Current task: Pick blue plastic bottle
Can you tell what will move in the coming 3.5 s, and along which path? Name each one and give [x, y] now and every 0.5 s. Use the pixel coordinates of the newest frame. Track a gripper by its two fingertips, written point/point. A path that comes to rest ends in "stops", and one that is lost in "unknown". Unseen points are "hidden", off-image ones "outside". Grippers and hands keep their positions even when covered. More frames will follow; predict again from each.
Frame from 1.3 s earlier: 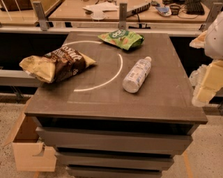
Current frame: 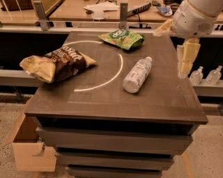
clear plastic bottle: [137, 75] [137, 75] [137, 75] [137, 75] [137, 75] [136, 73] [134, 68] [132, 65]
robot gripper: [154, 34]/[182, 77] [147, 35]/[179, 75] [141, 37]/[177, 74] [132, 42]/[171, 74] [125, 51]/[164, 75] [123, 57]/[156, 75] [126, 56]/[150, 69] [129, 56]/[146, 65]

